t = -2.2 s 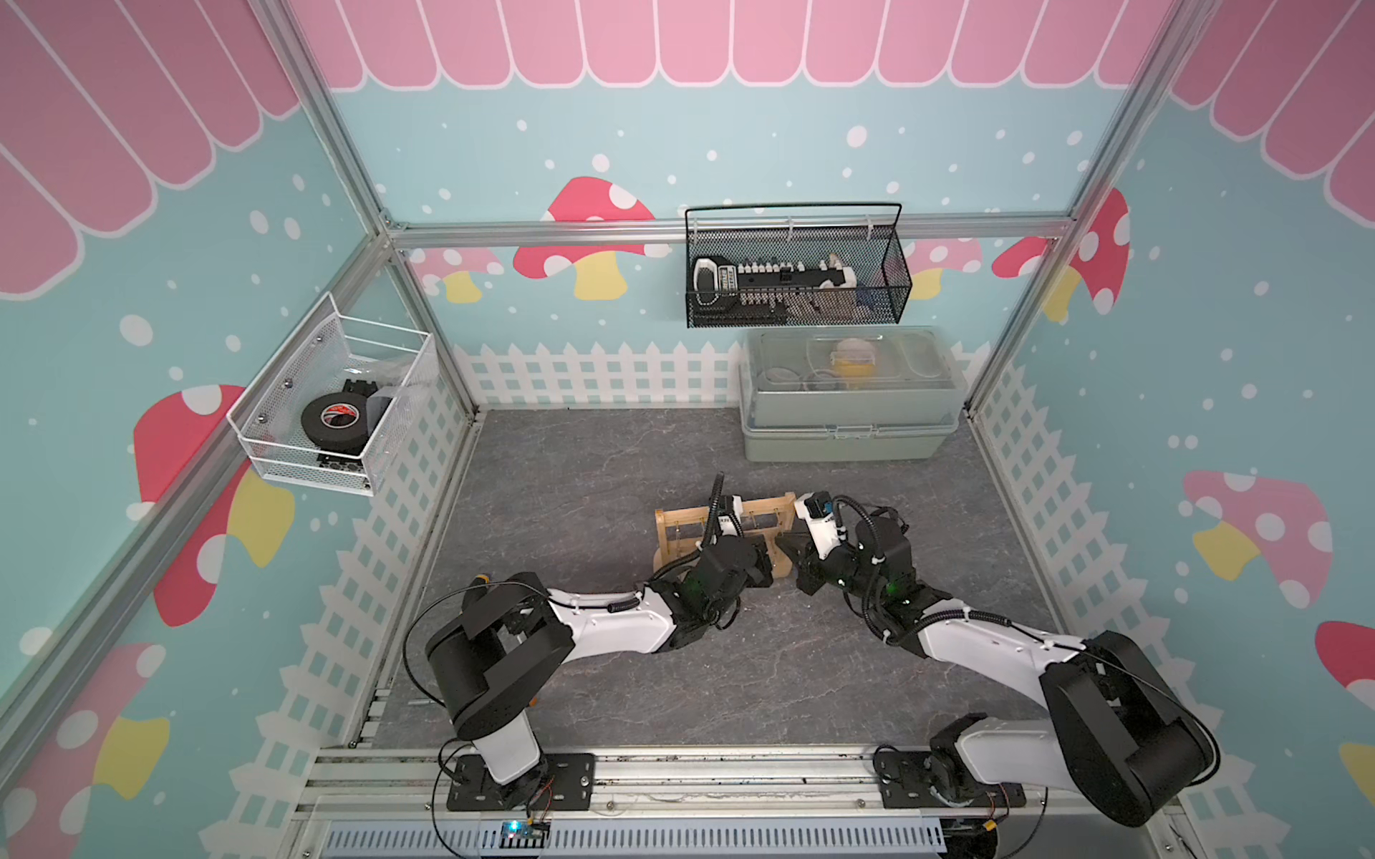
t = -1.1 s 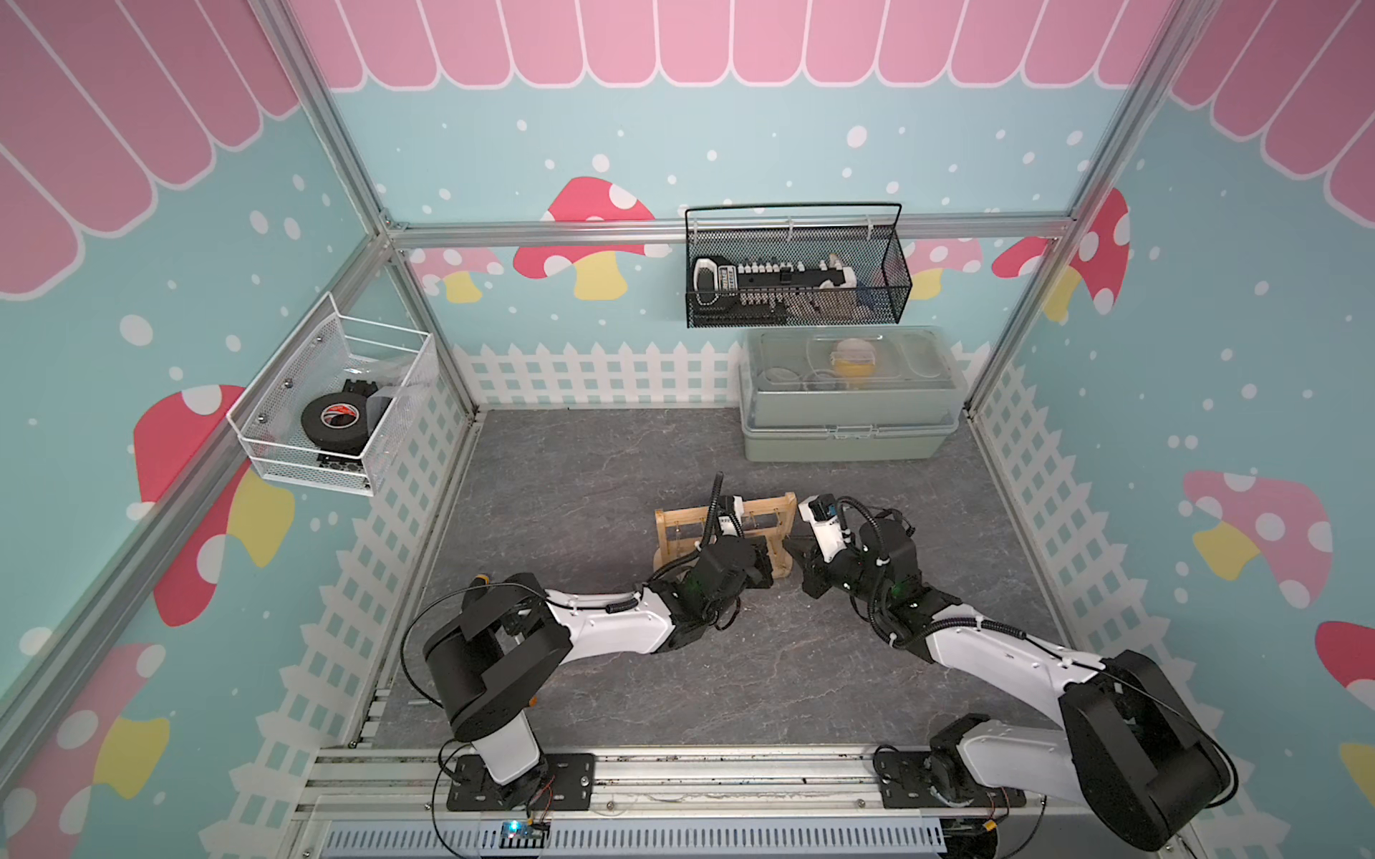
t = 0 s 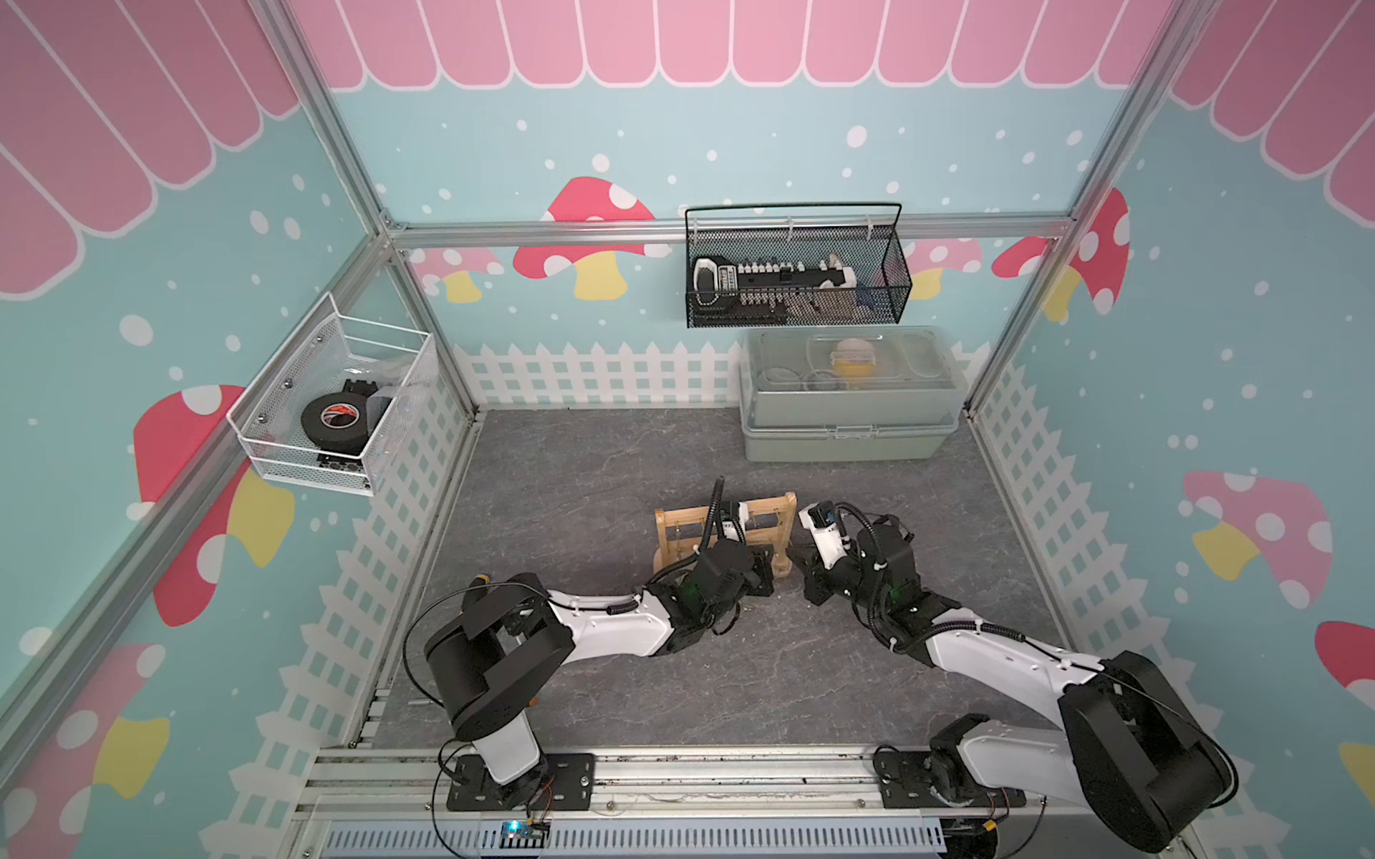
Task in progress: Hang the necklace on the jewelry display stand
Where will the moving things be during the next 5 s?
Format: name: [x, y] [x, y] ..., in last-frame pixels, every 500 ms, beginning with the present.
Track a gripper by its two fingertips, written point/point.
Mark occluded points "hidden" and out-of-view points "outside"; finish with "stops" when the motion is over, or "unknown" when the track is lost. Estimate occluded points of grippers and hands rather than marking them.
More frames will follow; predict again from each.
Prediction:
robot's left gripper: [766, 548]/[773, 549] [773, 541]/[783, 541] [780, 538]/[789, 538] [784, 537]/[785, 537] [777, 542]/[778, 542] [770, 538]/[771, 538] [771, 539]/[772, 539] [766, 542]/[774, 543] [762, 546]/[773, 546] [761, 549]/[773, 550] [701, 542]/[715, 541]

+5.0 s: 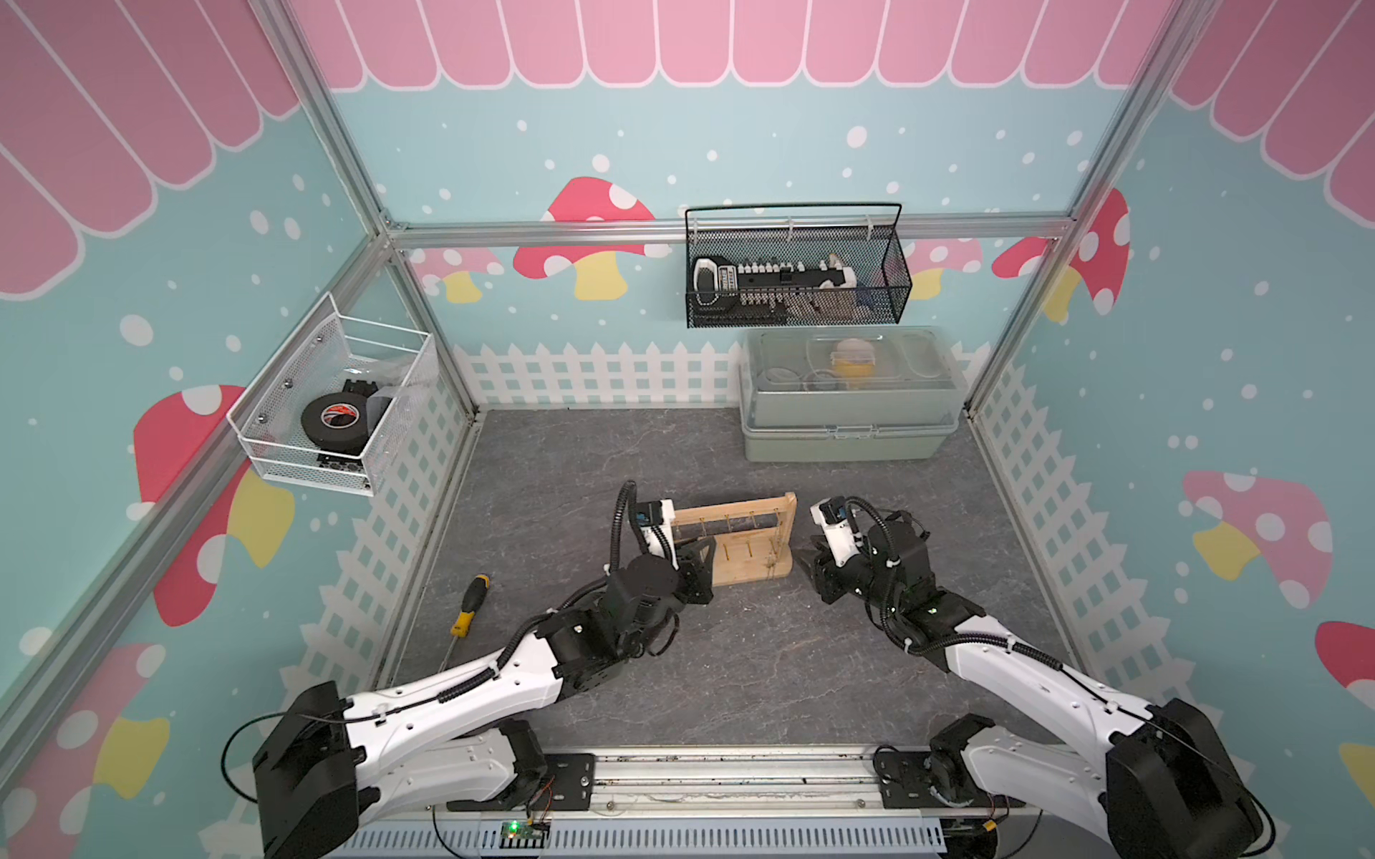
robot's left gripper: [701, 542]/[715, 541] [665, 555]/[677, 554] [693, 569]/[703, 568] [698, 558]/[706, 557] [700, 552]/[706, 551] [704, 545]/[709, 544] [702, 542]/[706, 541] [703, 548]/[708, 547] [710, 545]/[711, 545] [710, 546]/[710, 546] [698, 553]/[699, 553]
robot's right gripper: [792, 551]/[808, 543] [761, 565]/[773, 557] [728, 566]/[739, 559] stops

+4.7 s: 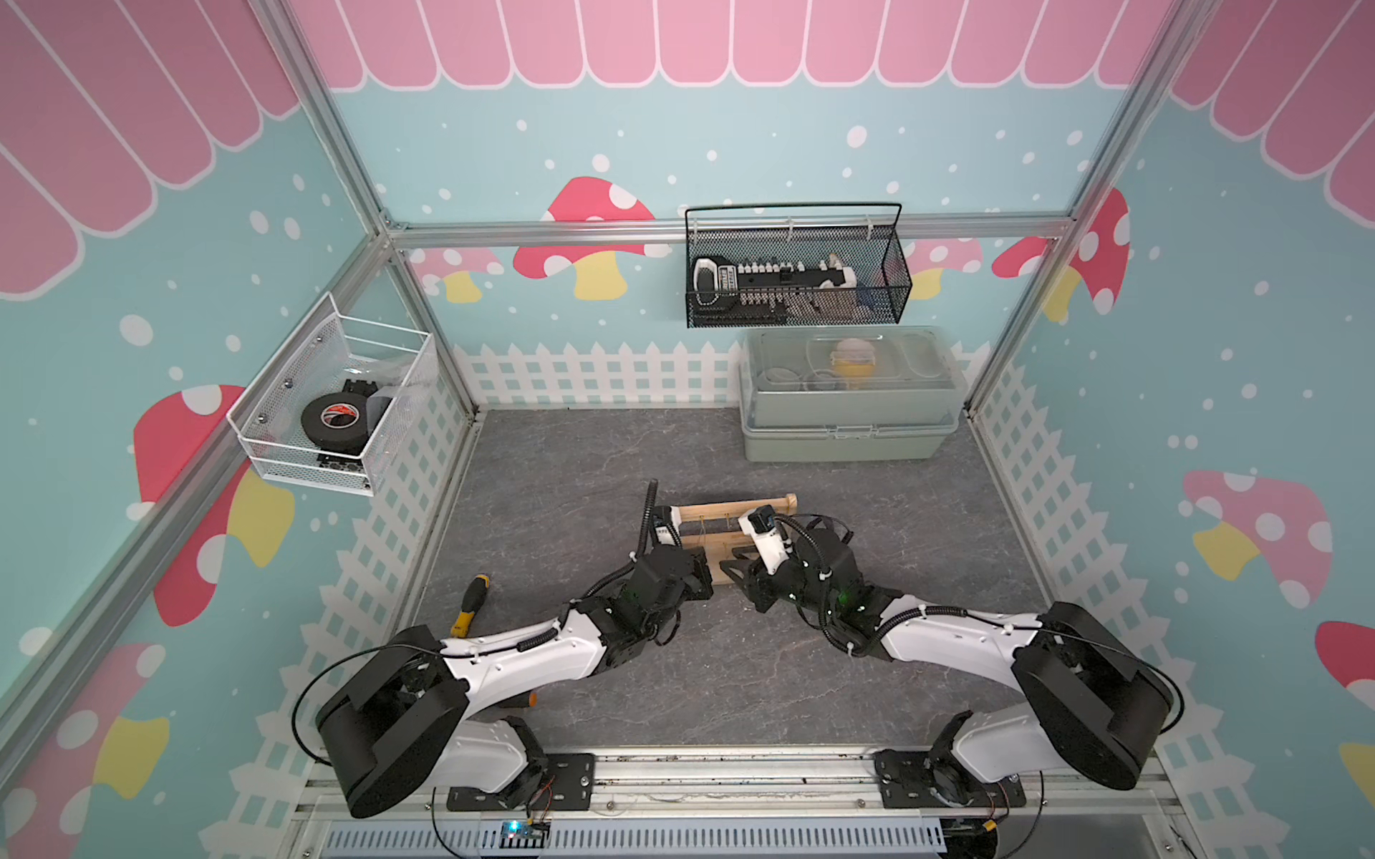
robot's left gripper: [703, 551]/[704, 551] [698, 554]/[699, 553] [701, 562]/[702, 562] [704, 565]/[704, 565] [712, 561]/[712, 561] [713, 555]/[714, 555] [701, 552]/[701, 552] [695, 549]/[695, 549] [694, 552]/[698, 552] [691, 551]/[695, 550] [672, 564]/[677, 564]

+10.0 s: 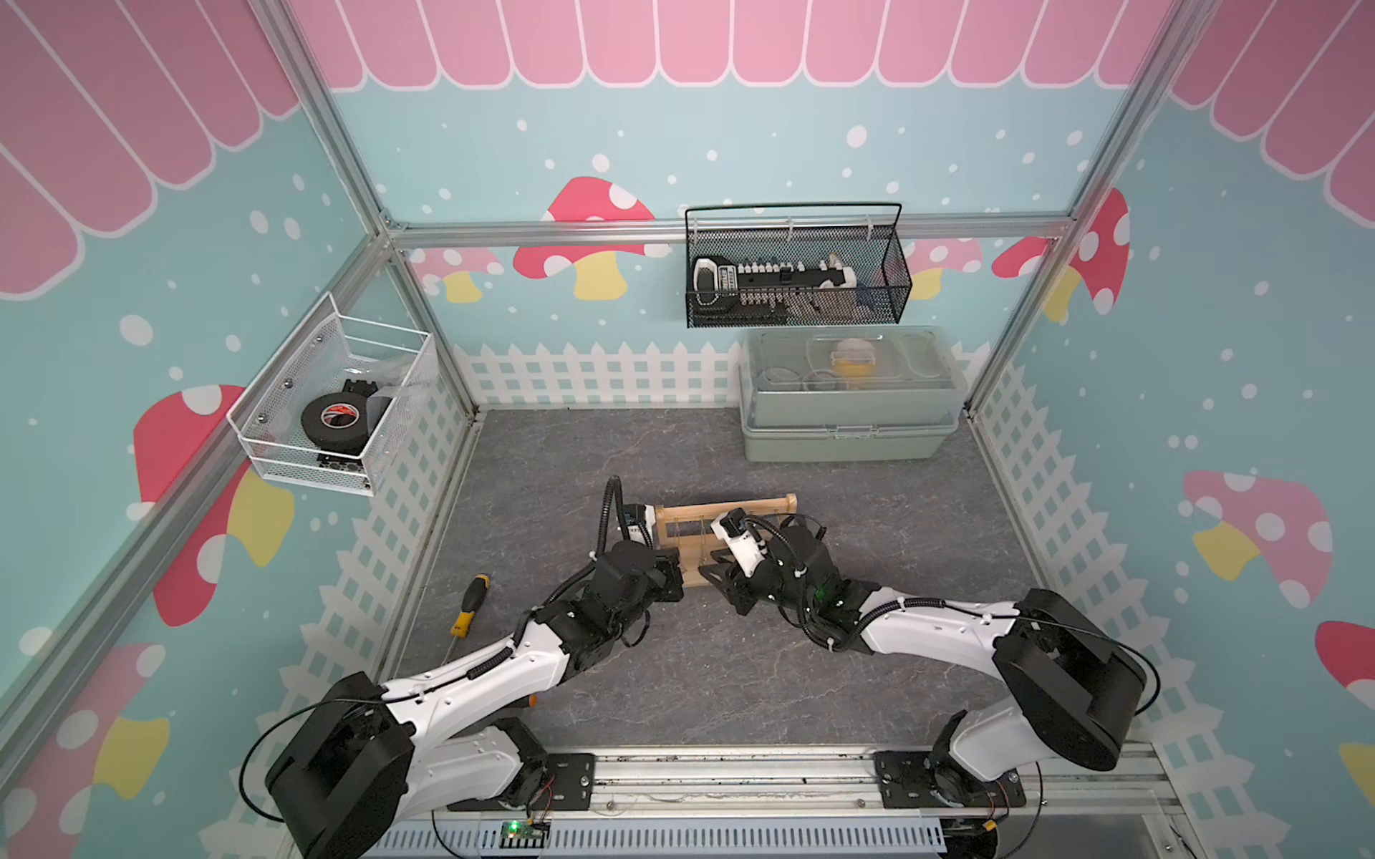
robot's right gripper: [701, 568]/[711, 559] [683, 571]/[692, 563] [677, 555]/[686, 548] [673, 546]/[678, 542] [673, 544]/[673, 544] [674, 554]/[674, 554] [681, 552]/[681, 552] stops

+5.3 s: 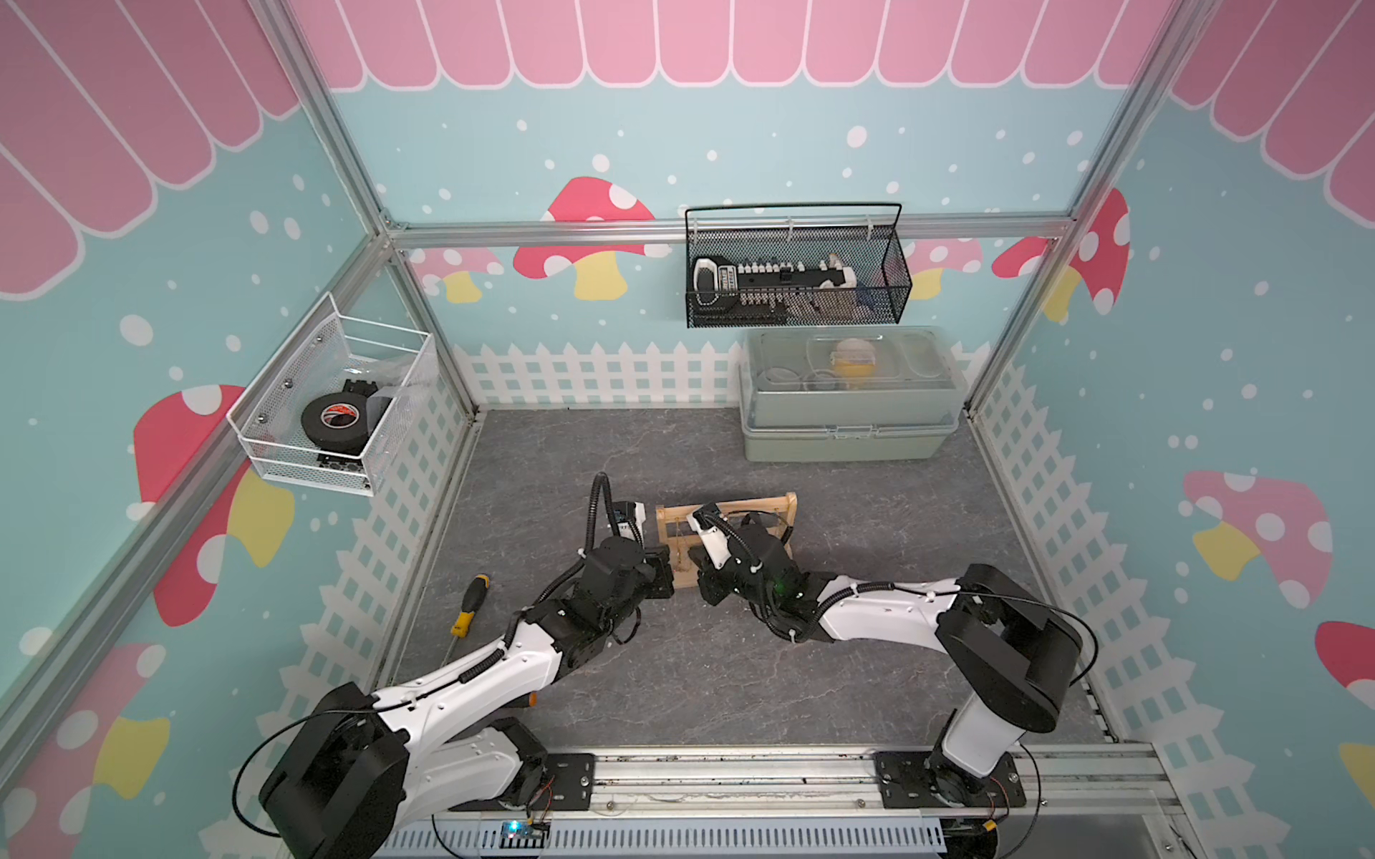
robot's left gripper: [668, 549]/[668, 549] [666, 549]/[667, 549] [666, 548]/[666, 548] [665, 548]/[666, 548] [664, 548]/[665, 548] [630, 552]/[673, 548] [559, 537]/[614, 518] [497, 550]/[552, 525] [491, 552]/[545, 534] [502, 526]/[554, 514] [532, 514]/[583, 510]
robot's right gripper: [689, 553]/[689, 553] [694, 550]/[694, 550] [689, 554]/[689, 554] [687, 555]/[691, 553] [686, 549]/[693, 544] [701, 564]/[723, 548] [804, 524]/[857, 516] [881, 538]/[937, 547] [915, 534]/[969, 548] [894, 526]/[946, 533] [891, 519]/[942, 525]

